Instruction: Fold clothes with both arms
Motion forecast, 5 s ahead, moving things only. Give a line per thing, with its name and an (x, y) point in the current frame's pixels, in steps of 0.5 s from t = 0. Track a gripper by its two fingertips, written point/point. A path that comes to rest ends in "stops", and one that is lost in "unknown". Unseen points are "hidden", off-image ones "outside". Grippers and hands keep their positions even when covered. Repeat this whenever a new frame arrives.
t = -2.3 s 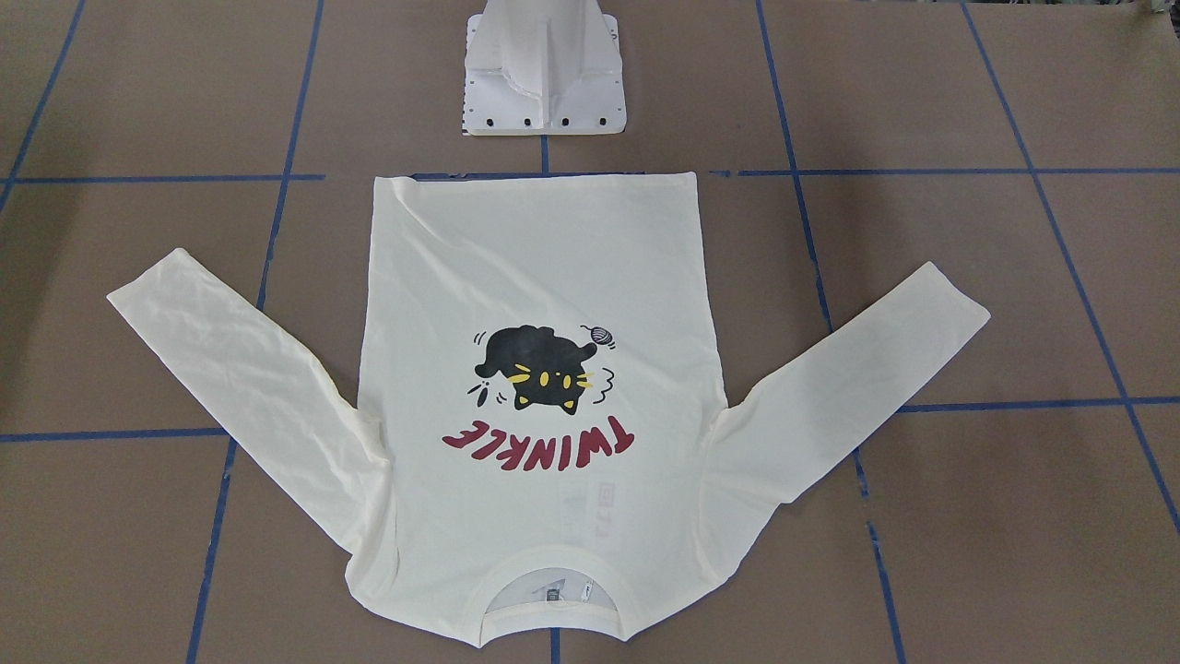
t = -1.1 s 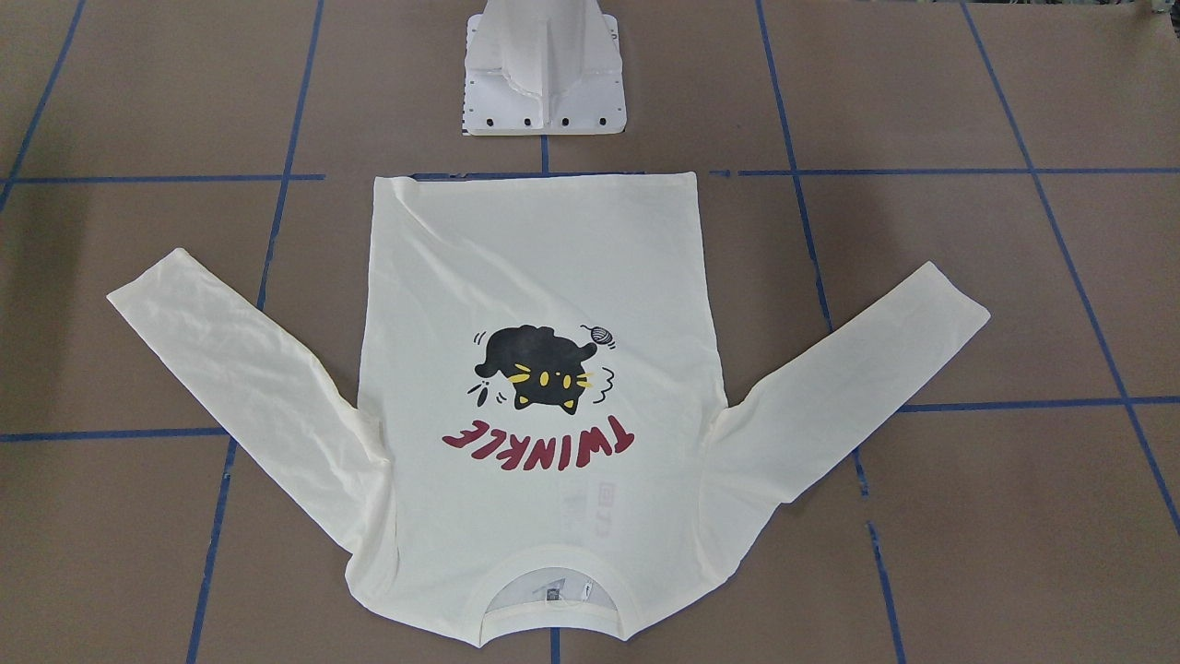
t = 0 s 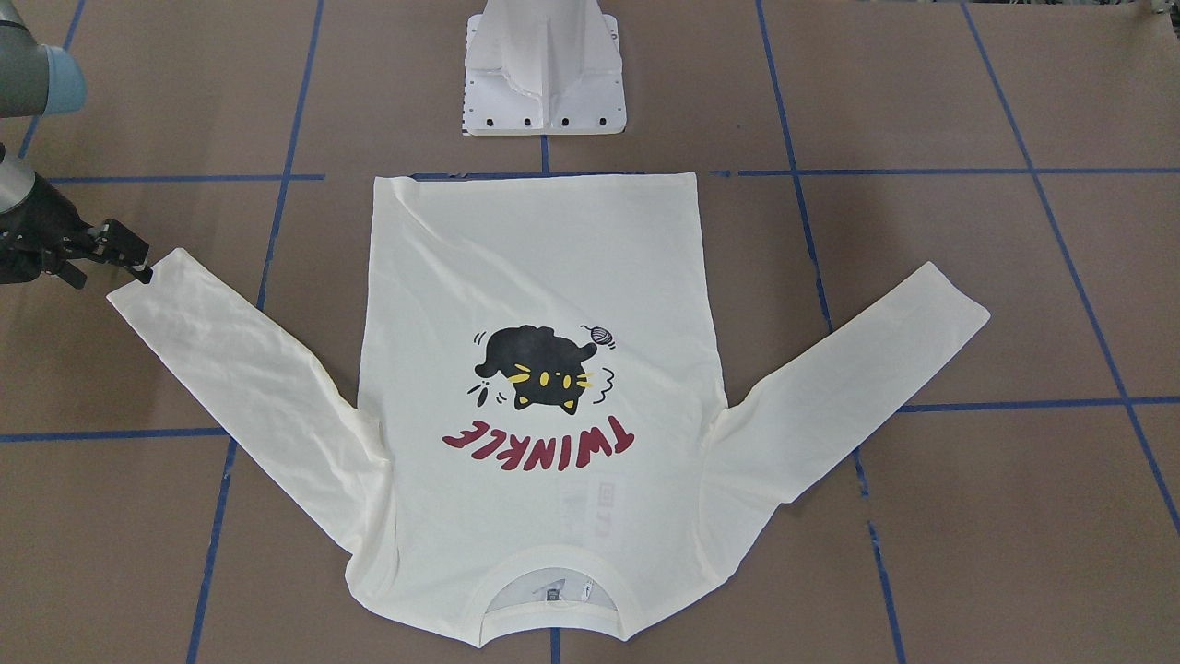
white long-sleeve cat shirt: (540, 404) (540, 404) (540, 404) (540, 404) (540, 404) (541, 404) (553, 405) (565, 406) (577, 408) (587, 406) (589, 406)
robot's right gripper: (148, 282)/(86, 286) (170, 275)/(108, 280) (173, 274)/(111, 278) (170, 276)/(117, 279) (163, 280)/(134, 281) (161, 286)/(160, 286) (189, 317)/(188, 317) (277, 381)/(276, 381) (461, 470)/(460, 470) (660, 454)/(658, 454) (713, 430)/(701, 435)

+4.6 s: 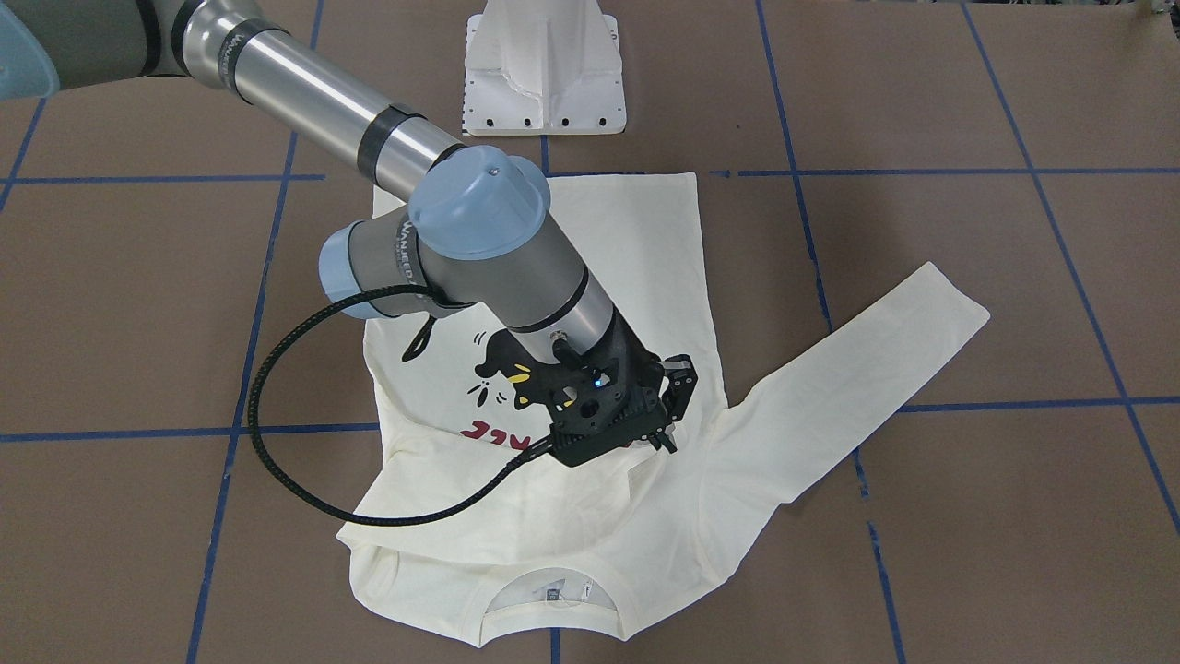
robot's left gripper: outside outside outside outside (1167, 301)/(1107, 311) (1031, 293)/(986, 311) (969, 279)/(928, 301) (968, 273)/(926, 296) (965, 279)/(927, 299) (952, 290)/(934, 299) (935, 292)/(934, 292)
robot's right gripper: (668, 451)/(666, 451) (723, 425)/(706, 433) (773, 398)/(699, 426) (720, 398)/(640, 411) (539, 386)/(458, 390) (338, 371)/(253, 382) (290, 369)/(206, 381) stops

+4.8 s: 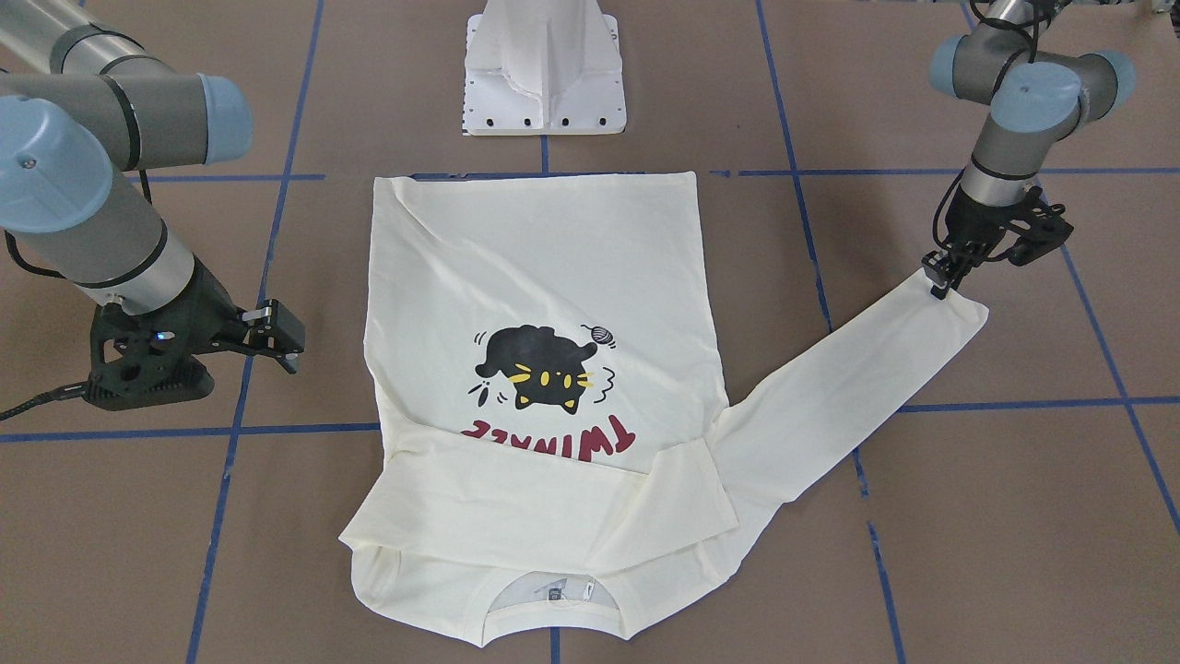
white long-sleeve cat shirt: (590, 406) (588, 406) (573, 407) (556, 407) (547, 406) stops
robot's left gripper: (939, 293)/(937, 294) (918, 297)/(917, 297) (873, 365)/(872, 366) (711, 428)/(708, 428) (474, 452)/(472, 452) (437, 447)/(435, 447) (393, 423)/(360, 427) (430, 418)/(350, 423) (536, 379)/(463, 380) (698, 298)/(630, 295) (754, 253)/(688, 248)
robot's right gripper: (291, 368)/(207, 380) (272, 364)/(188, 375) (188, 345)/(104, 348) (121, 331)/(39, 332) (108, 328)/(29, 328) (107, 330)/(27, 330) (108, 333)/(29, 332) (117, 331)/(38, 331) (209, 303)/(135, 302) (329, 250)/(263, 245) (390, 212)/(330, 208)

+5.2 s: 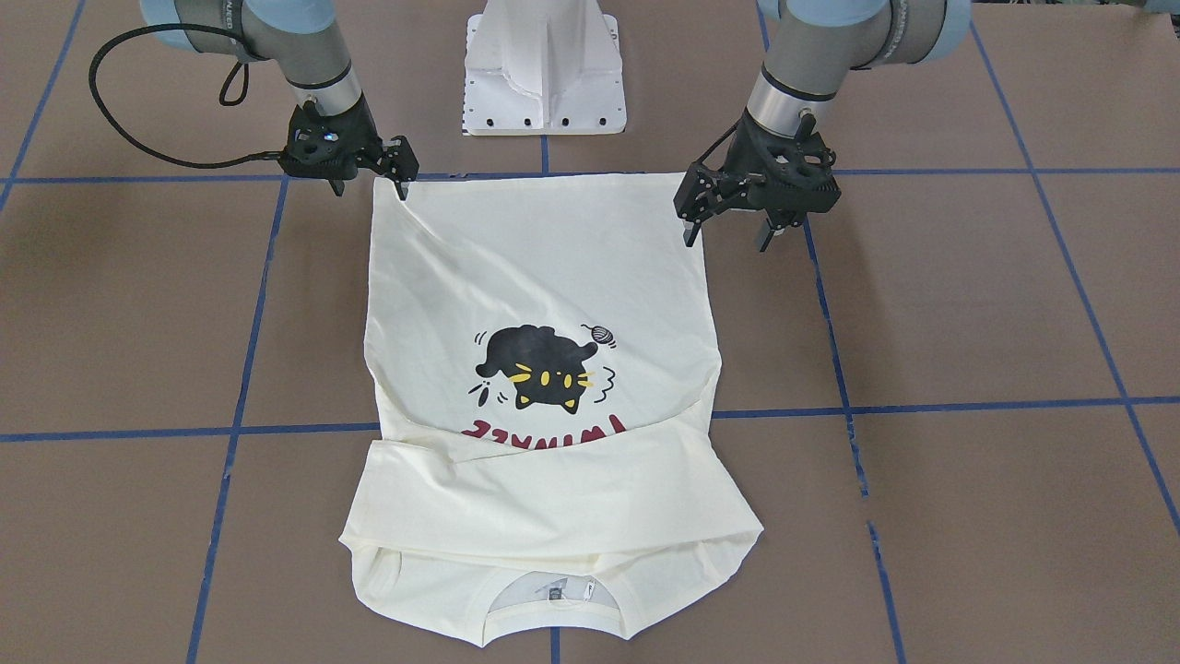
robot's left gripper: (755, 250)/(689, 245) (753, 245)/(687, 239) (749, 243)/(683, 237) (748, 244)/(682, 237) (746, 243)/(679, 236) (744, 243)/(678, 236) (726, 230)/(664, 228) (684, 181)/(634, 191) (698, 168)/(654, 182) (707, 165)/(664, 180) (706, 165)/(664, 180)
robot's right gripper: (402, 200)/(344, 196) (395, 193)/(337, 188) (390, 191)/(338, 187) (393, 188)/(346, 185) (389, 186)/(357, 184) (378, 184)/(377, 184) (384, 179)/(383, 179) stops

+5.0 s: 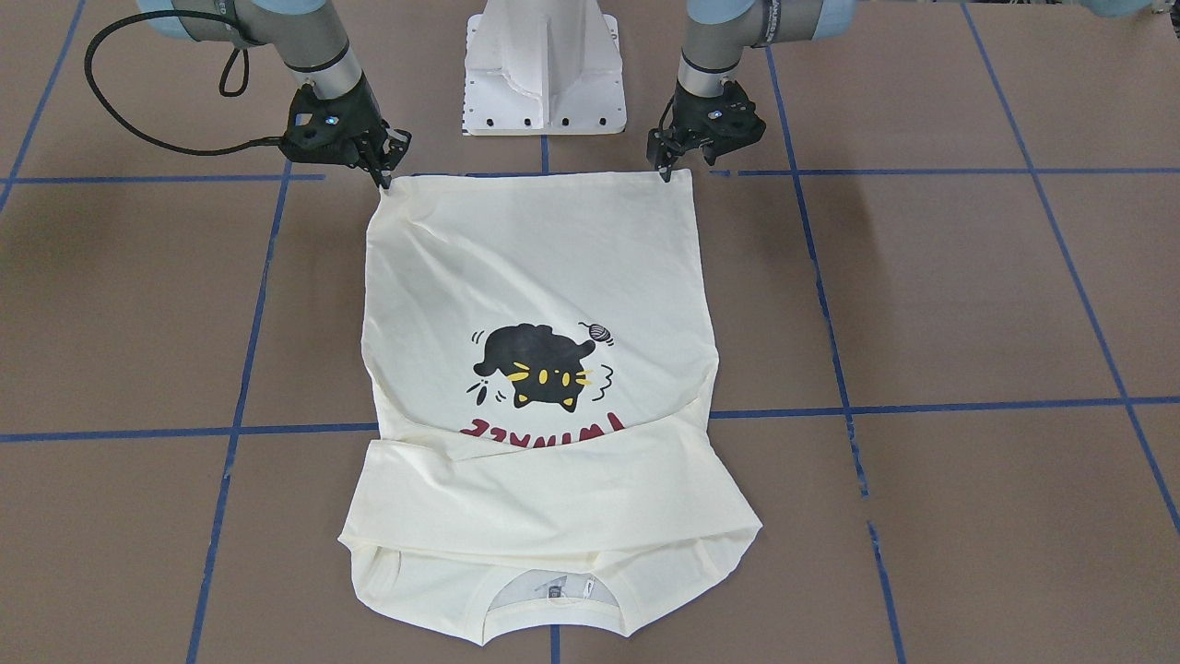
white long-sleeve cat shirt: (542, 404) (542, 404) (542, 404) (542, 404) (542, 404) (542, 392) (542, 353) (543, 333) (547, 347) (550, 360) (551, 370)
robot's left gripper: (706, 165)/(664, 180) (701, 170)/(665, 183) (690, 175)/(672, 181) (690, 181)/(677, 186) (682, 180)/(681, 180) (696, 158)/(695, 158) (693, 122)/(692, 122) (676, 70)/(675, 70) (679, 75)/(678, 75) (701, 153)/(700, 153) (737, 244)/(735, 244)
robot's right gripper: (387, 188)/(386, 188) (386, 188)/(385, 188) (384, 189)/(383, 189) (382, 190)/(381, 190) (382, 188)/(381, 188) (370, 176)/(368, 176) (338, 144)/(337, 144) (332, 79)/(331, 79) (353, 122)/(352, 122) (346, 222)/(344, 222) (353, 308)/(351, 308)

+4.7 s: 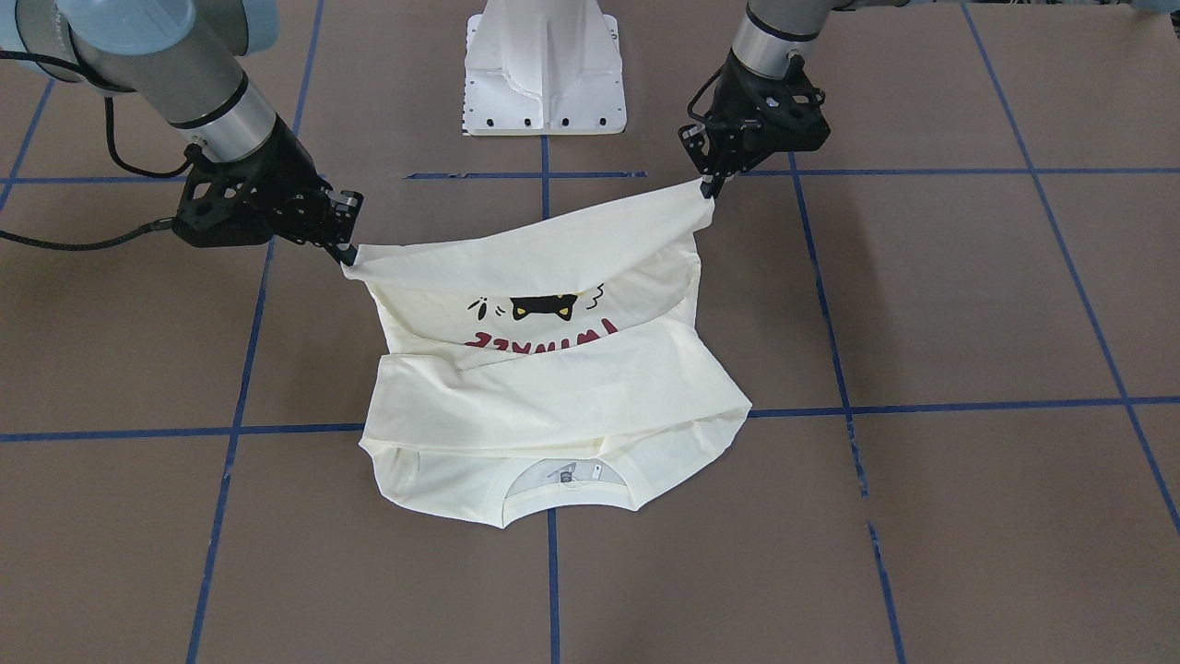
white long-sleeve cat shirt: (551, 365) (551, 374) (551, 382) (551, 391) (550, 392) (549, 393) (549, 393) (549, 393) (549, 393) (533, 383) (510, 368)
robot's left gripper: (708, 193)/(706, 193) (753, 282)/(752, 282) (767, 374)/(766, 375) (777, 420)/(776, 420) (764, 433)/(763, 433) (758, 436)/(756, 436) (789, 429)/(738, 441) (798, 406)/(731, 422) (796, 397)/(728, 412) (793, 389)/(724, 402) (790, 389)/(726, 401)
robot's right gripper: (351, 260)/(350, 260) (353, 347)/(352, 347) (357, 444)/(356, 444) (352, 477)/(351, 476) (354, 479)/(352, 479) (364, 478)/(352, 476) (384, 451)/(322, 444) (383, 353)/(321, 353) (396, 327)/(341, 328) (380, 324)/(360, 324) (346, 287)/(344, 287)

